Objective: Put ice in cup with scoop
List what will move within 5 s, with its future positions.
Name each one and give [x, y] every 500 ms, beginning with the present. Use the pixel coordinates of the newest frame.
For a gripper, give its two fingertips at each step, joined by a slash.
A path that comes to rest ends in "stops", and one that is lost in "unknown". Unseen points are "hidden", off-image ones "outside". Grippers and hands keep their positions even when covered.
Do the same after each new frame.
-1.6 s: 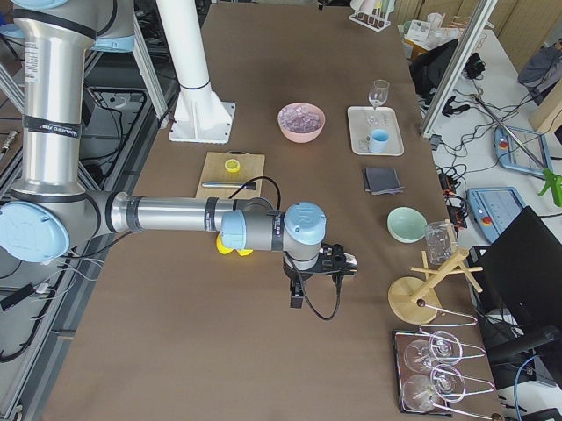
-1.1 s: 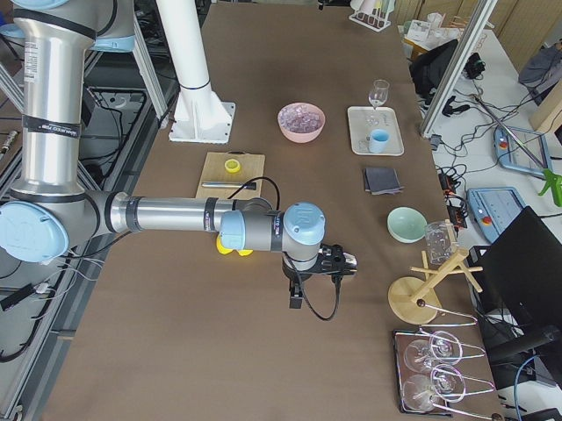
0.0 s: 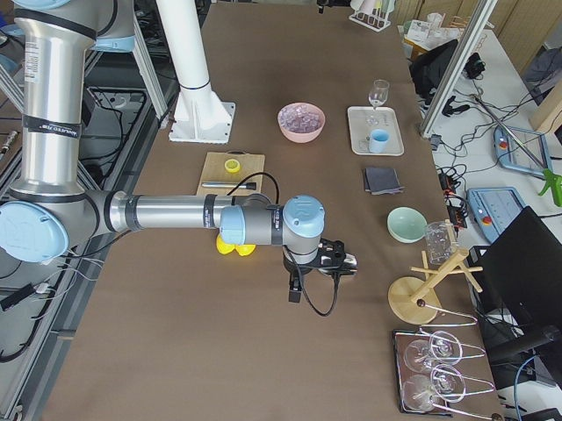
metal scoop: [323, 261] [323, 261] [323, 261] [323, 261] [323, 261] [323, 261] [327, 233] [330, 203] [322, 169] [313, 145] [304, 124]
robot's left gripper: [330, 9]/[321, 14] [327, 36]/[313, 38] [318, 62]/[301, 61] [317, 85]/[300, 84] [314, 97]/[296, 96] [309, 106]/[291, 104] [311, 106]/[293, 105] [313, 110]/[295, 109] stops
robot's right gripper: [298, 266]/[295, 296] [308, 245]/[303, 272] [306, 239]/[302, 263] [301, 244]/[297, 267] [298, 252]/[295, 272] [297, 257]/[296, 263] [298, 235]/[298, 240] [303, 208]/[304, 213] [300, 184]/[304, 188] [295, 143]/[300, 145] [285, 134]/[291, 135]

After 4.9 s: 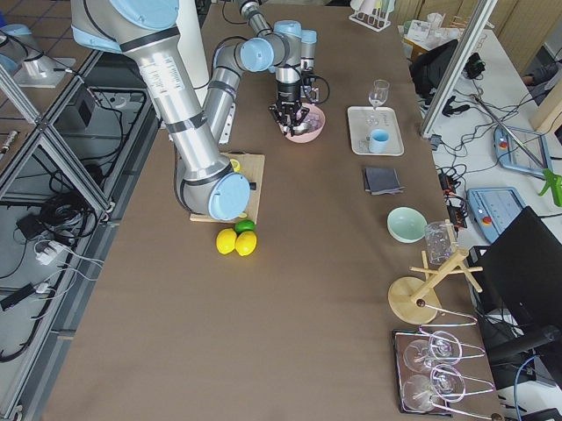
robot's right gripper: [286, 135]/[292, 136] [287, 123]/[292, 123] [293, 117]/[299, 118] [292, 119]/[298, 119] [295, 123]/[300, 123] [297, 124]/[303, 124] [298, 130]/[303, 130] [296, 139]/[301, 139] [295, 142]/[300, 142] [294, 148]/[299, 148] [295, 147]/[300, 147]

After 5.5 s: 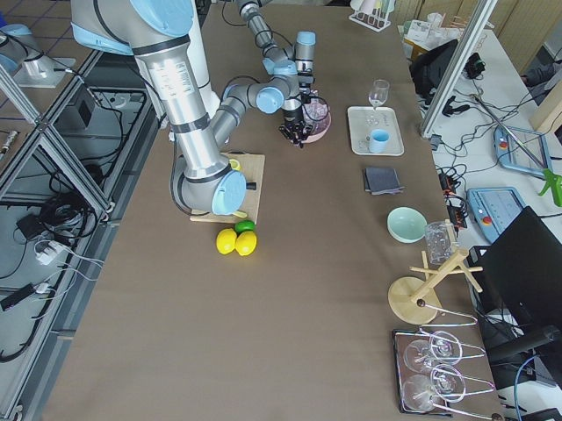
metal scoop: [307, 128] [310, 128] [312, 128] [319, 129] [329, 130] [338, 131] [349, 130] [360, 129] [369, 128] stops
robot's left gripper: [309, 114]/[290, 113] [309, 114]/[290, 113] [309, 114]/[290, 113] [309, 114]/[290, 113] [309, 114]/[290, 113] [311, 110]/[293, 109] [310, 99]/[292, 98] [313, 93]/[294, 91] [312, 87]/[295, 88] [323, 62]/[312, 67] [334, 25]/[329, 31]
robot's right gripper: [296, 147]/[301, 147] [296, 147]/[300, 148] [297, 149]/[302, 150] [297, 149]/[302, 151] [303, 146]/[307, 149] [317, 143]/[321, 146] [333, 139]/[336, 143] [344, 134]/[347, 138] [349, 135]/[352, 138] stops

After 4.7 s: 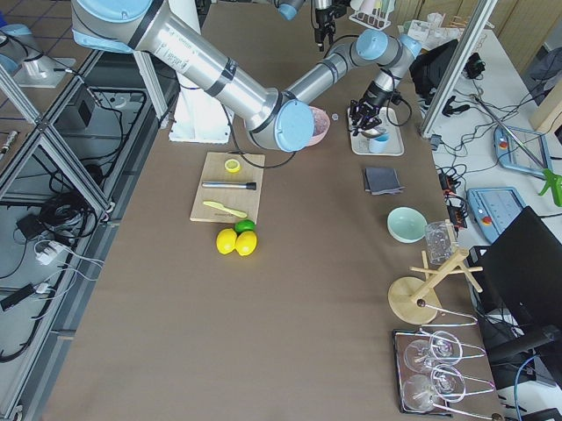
metal scoop: [369, 131] [368, 130] [367, 130] [361, 139] [350, 155] [340, 172] [331, 196] [327, 210] [323, 223] [321, 228] [320, 230]
robot's left gripper: [331, 48]/[322, 54] [334, 17]/[331, 23] outside/[332, 5] outside outside outside outside stops
robot's right gripper: [349, 133]/[352, 136] [350, 131]/[354, 135] [350, 130]/[354, 133] [350, 130]/[354, 133] [335, 140]/[339, 143] [313, 172]/[316, 176] [301, 202]/[302, 207] [297, 223]/[297, 228] [293, 224]/[293, 228] [293, 228]/[293, 232] [292, 229]/[292, 234]

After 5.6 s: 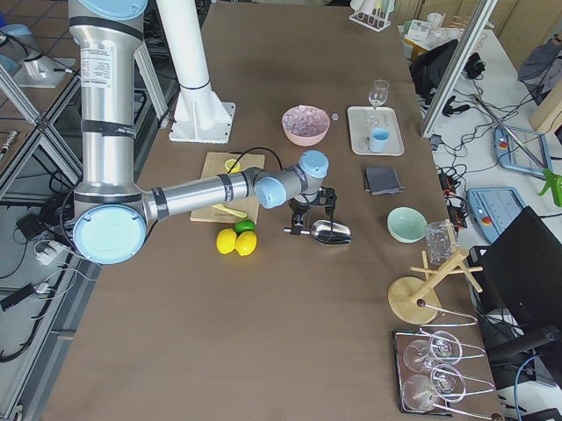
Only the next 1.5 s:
robot's right gripper: [293, 212]/[293, 233] [297, 215]/[297, 239] [298, 237]/[297, 265] [295, 250]/[292, 279]

